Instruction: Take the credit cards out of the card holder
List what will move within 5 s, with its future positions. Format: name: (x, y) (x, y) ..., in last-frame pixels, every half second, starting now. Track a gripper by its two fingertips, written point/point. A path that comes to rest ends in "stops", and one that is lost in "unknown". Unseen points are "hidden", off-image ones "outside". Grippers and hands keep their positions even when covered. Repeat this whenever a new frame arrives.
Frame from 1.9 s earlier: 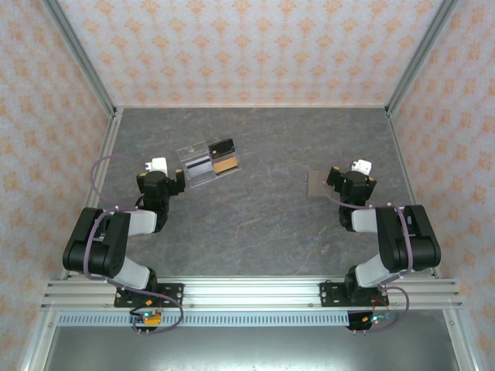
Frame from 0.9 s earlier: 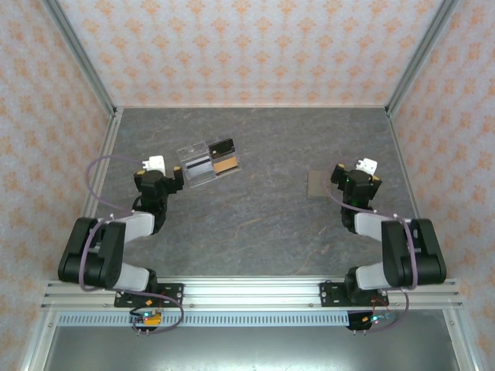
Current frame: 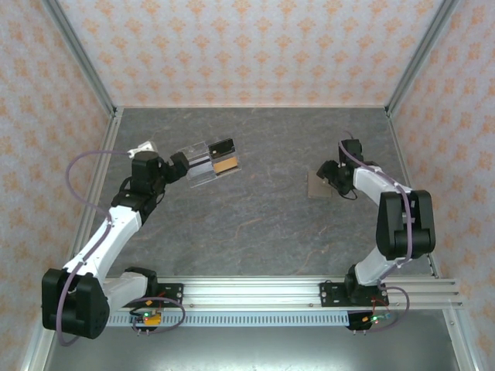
taupe card holder: (319, 184) (294, 190) (271, 198) stops
robot's left gripper: (156, 169)/(180, 158) (182, 176)/(206, 167) (222, 191)/(244, 185) (244, 205)/(258, 199) (253, 203)/(262, 198) (257, 204)/(266, 199) (259, 202)/(265, 199) (262, 198)/(263, 198) stops
robot's right gripper: (323, 174)/(337, 184) (307, 180)/(318, 186) (267, 196)/(278, 200) (274, 195)/(284, 198) (278, 200)/(286, 202) (278, 200)/(285, 202) (276, 201)/(280, 202) (277, 197)/(289, 199) (269, 196)/(278, 197) (271, 195)/(276, 196) (281, 194)/(283, 194)

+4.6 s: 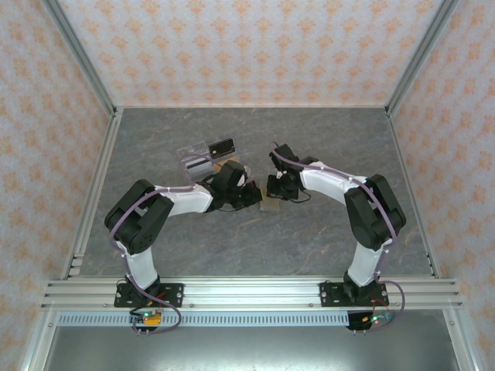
taupe card holder: (270, 196) (267, 196) (265, 198) (263, 198) (258, 195) (249, 194) (253, 193) (259, 192) (262, 194) (266, 196) (266, 196)
robot's left gripper: (262, 198)/(262, 198) (259, 198)/(259, 198) (239, 198)/(258, 191) (228, 196)/(251, 187) (225, 196)/(248, 186) (223, 193)/(246, 184) (235, 193)/(247, 188) (261, 189)/(266, 187) (266, 193)/(266, 193) (257, 190)/(264, 188) (247, 193)/(258, 191)
robot's right gripper: (272, 195)/(276, 196) (281, 194)/(285, 194) (277, 192)/(282, 193) (280, 195)/(281, 195) (268, 185)/(268, 185) (263, 181)/(263, 181) (278, 180)/(278, 180) (287, 186)/(293, 187) (281, 183)/(285, 184) (279, 195)/(283, 196) (280, 196)/(284, 197)

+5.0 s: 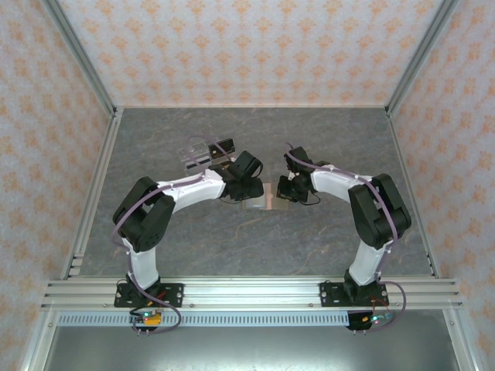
taupe card holder: (266, 196) (266, 196) (266, 196) (262, 197) (257, 198) (254, 199) (254, 199) (254, 199) (254, 198) stops
robot's left gripper: (247, 193)/(258, 191) (249, 198)/(260, 196) (256, 197)/(264, 195) (260, 196)/(261, 196) (256, 196)/(257, 195) (265, 196)/(274, 194) (264, 198)/(274, 196) (263, 199)/(274, 196) (262, 195)/(272, 192) (265, 188)/(273, 186) (265, 183)/(272, 181)
robot's right gripper: (280, 196)/(284, 197) (280, 196)/(284, 197) (280, 196)/(284, 197) (282, 194)/(287, 196) (290, 181)/(299, 185) (289, 184)/(297, 187) (280, 193)/(283, 194) (279, 195)/(281, 196) (280, 200)/(282, 201) (275, 199)/(276, 200) (270, 196)/(274, 198)

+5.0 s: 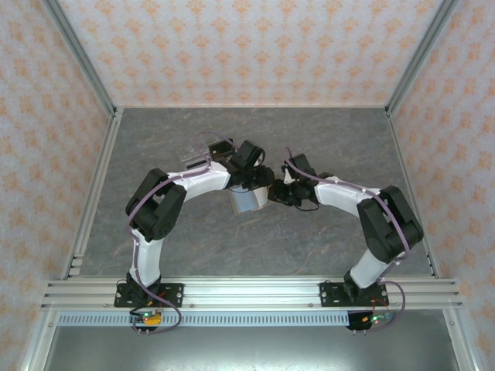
taupe card holder: (251, 197) (251, 197) (252, 197) (258, 198) (261, 199) (261, 199) stops
robot's left gripper: (265, 183)/(272, 181) (265, 182)/(272, 180) (264, 182)/(272, 180) (239, 194)/(251, 189) (243, 199)/(252, 195) (243, 203)/(253, 198) (243, 202)/(252, 199) (246, 203)/(255, 199) (248, 202)/(258, 198) (256, 203)/(264, 200) (257, 203)/(263, 201)
robot's right gripper: (270, 196)/(274, 198) (267, 195)/(274, 197) (269, 198)/(270, 198) (277, 201)/(278, 201) (280, 206)/(280, 207) (280, 206)/(280, 207) (280, 207)/(281, 207) (280, 208)/(281, 208) (280, 208)/(281, 209) (280, 209)/(281, 209) (280, 198)/(285, 200)

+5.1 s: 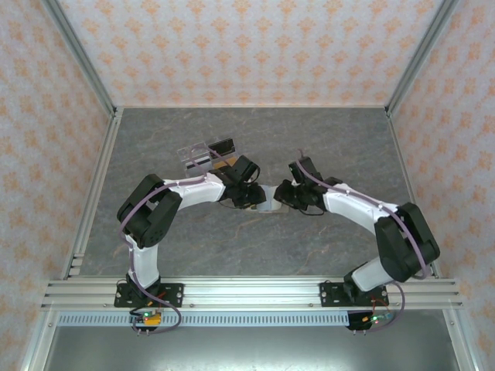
robot's left gripper: (257, 203)/(263, 201) (258, 203)/(262, 201) (255, 203)/(263, 200) (253, 204)/(263, 201) (258, 203)/(263, 201) (265, 200)/(272, 197) (276, 199)/(286, 195) (273, 199)/(281, 197) (250, 192)/(256, 190) (251, 199)/(255, 198) (251, 200)/(253, 199)
robot's right gripper: (277, 196)/(283, 199) (266, 186)/(273, 189) (269, 192)/(274, 194) (269, 192)/(274, 194) (269, 191)/(274, 194) (278, 172)/(286, 177) (286, 167)/(294, 172) (283, 179)/(288, 182) (271, 191)/(277, 194) (268, 194)/(272, 195) (269, 194)/(272, 196)

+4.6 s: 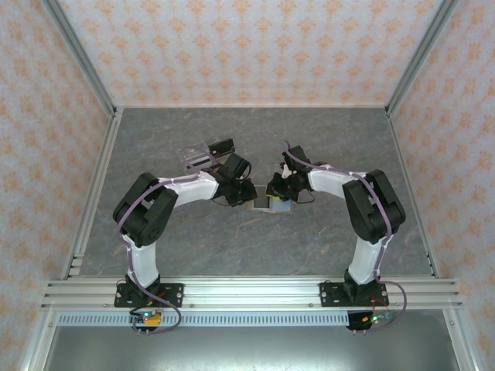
robot's right gripper: (268, 194)/(271, 196) (268, 194)/(271, 196) (268, 194)/(270, 195) (271, 195)/(271, 195) (270, 196)/(274, 198) (270, 197)/(273, 199) (270, 198)/(272, 199) (271, 198)/(271, 198) (271, 201)/(272, 201) stops

